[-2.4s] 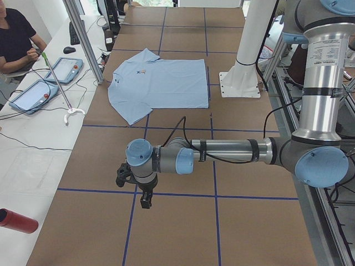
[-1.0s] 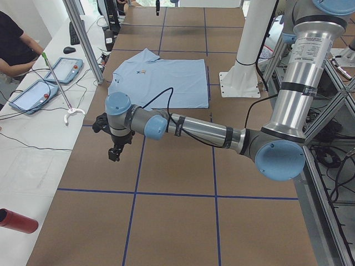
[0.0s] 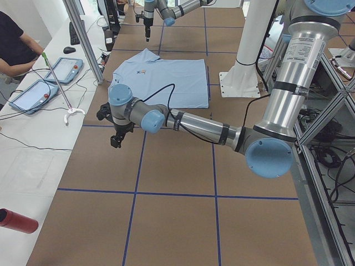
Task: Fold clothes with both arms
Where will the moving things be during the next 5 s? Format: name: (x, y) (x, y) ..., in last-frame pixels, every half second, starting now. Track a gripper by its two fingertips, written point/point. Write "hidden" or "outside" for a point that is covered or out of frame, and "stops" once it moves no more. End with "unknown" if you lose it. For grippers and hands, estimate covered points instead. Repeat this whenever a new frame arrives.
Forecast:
robot's left gripper: (119, 146)/(131, 132) (119, 145)/(131, 132) (119, 145)/(131, 131) (119, 144)/(131, 130) (119, 143)/(131, 130) (119, 143)/(131, 130) (119, 143)/(131, 130) (119, 143)/(130, 129) (118, 141)/(129, 128) (117, 139)/(128, 126) (117, 137)/(128, 123)
robot's right gripper: (148, 42)/(147, 38) (147, 49)/(146, 44) (148, 51)/(147, 46) (147, 51)/(147, 48) (146, 50)/(146, 50) (145, 49)/(145, 49) (143, 57)/(143, 57) (130, 65)/(130, 65) (129, 70)/(129, 67) (130, 69)/(130, 61) (141, 65)/(140, 57)

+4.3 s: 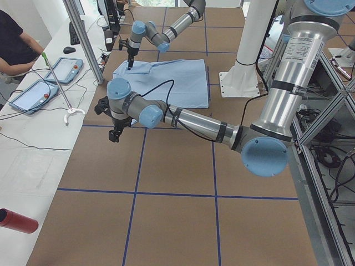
robot's left gripper: (117, 141)/(129, 127) (117, 137)/(128, 123) (118, 137)/(128, 123) (118, 138)/(128, 123) (119, 136)/(129, 122) (119, 136)/(129, 122) (119, 136)/(129, 122) (119, 135)/(129, 121) (119, 133)/(129, 119) (121, 131)/(130, 117) (127, 121)/(134, 108)
robot's right gripper: (129, 70)/(129, 63) (137, 66)/(137, 58) (148, 65)/(147, 56) (153, 67)/(152, 58) (155, 66)/(153, 57) (156, 66)/(154, 56) (156, 66)/(154, 56) (155, 63)/(153, 54) (153, 57)/(151, 49) (149, 52)/(147, 44) (150, 40)/(149, 33)

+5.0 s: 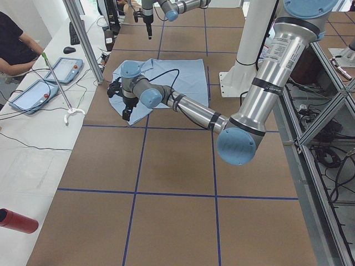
robot's left gripper: (128, 120)/(134, 107) (127, 121)/(131, 109) (124, 124)/(128, 113) (126, 127)/(130, 117) (127, 126)/(130, 118) (128, 122)/(129, 120) (130, 113)/(130, 113) (142, 90)/(142, 90) (140, 87)/(140, 87) (138, 86)/(137, 80) (146, 90)/(146, 79)
robot's right gripper: (151, 39)/(149, 32) (155, 34)/(154, 28) (155, 31)/(154, 25) (155, 30)/(154, 25) (154, 30)/(154, 24) (154, 29)/(154, 24) (153, 27)/(153, 22) (153, 26)/(153, 21) (153, 27)/(153, 22) (154, 28)/(154, 22) (163, 30)/(163, 25)

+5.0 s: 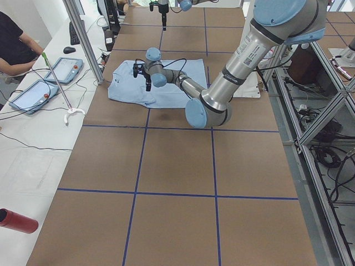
robot's left gripper: (147, 91)/(147, 79) (158, 94)/(159, 83) (161, 95)/(163, 84) (162, 95)/(163, 84) (162, 95)/(163, 84) (162, 95)/(163, 84) (162, 95)/(163, 84) (164, 96)/(166, 84) (186, 102)/(185, 91) (203, 107)/(199, 96) (208, 108)/(204, 99)
robot's right gripper: (165, 31)/(165, 26) (181, 45)/(182, 39) (195, 55)/(195, 50) (199, 61)/(200, 55) (200, 64)/(201, 58) (201, 64)/(201, 59) (201, 62)/(201, 62) (201, 61)/(201, 61) (201, 60)/(201, 60) stops

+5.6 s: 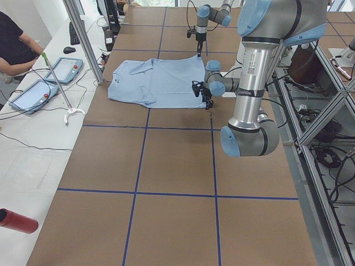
light blue t-shirt: (159, 83) (159, 83) (159, 83) (161, 82) (172, 82) (177, 82) (182, 82) (181, 83) (175, 84) (170, 85) (167, 84)
robot's left gripper: (207, 110)/(203, 102) (206, 108)/(204, 104) (206, 106)/(205, 106) (208, 102)/(208, 101) (222, 93)/(222, 93) (236, 91)/(236, 91) (234, 90)/(234, 89) (219, 89)/(219, 89) (197, 88)/(197, 88) (168, 91)/(168, 90) (155, 97)/(155, 97)
robot's right gripper: (199, 57)/(199, 57) (199, 57)/(199, 57) (199, 57)/(199, 57) (202, 56)/(202, 56) (211, 50)/(212, 50) (223, 42)/(223, 42) (220, 44)/(220, 44) (204, 45)/(204, 45) (183, 46)/(183, 46) (167, 45)/(167, 45) (158, 49)/(158, 49)

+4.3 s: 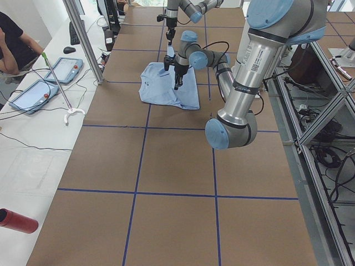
light blue t-shirt: (170, 85) (168, 84) (167, 84) (166, 84) (166, 84) (166, 84) (166, 84) (166, 84) (166, 84) (171, 81) (180, 77)
robot's left gripper: (176, 90)/(176, 89) (158, 95)/(158, 95) (150, 102)/(150, 102) (149, 103)/(149, 103) (148, 102)/(148, 102) (149, 104)/(149, 100) (149, 104)/(149, 94) stops
robot's right gripper: (170, 46)/(171, 46) (160, 47)/(160, 47) (155, 52)/(155, 52) (153, 53)/(153, 53) (153, 54)/(153, 54) (152, 55)/(154, 53) (161, 55)/(166, 51) (181, 59)/(183, 55) (185, 62)/(187, 58) (186, 61)/(186, 61) (198, 57)/(198, 57)

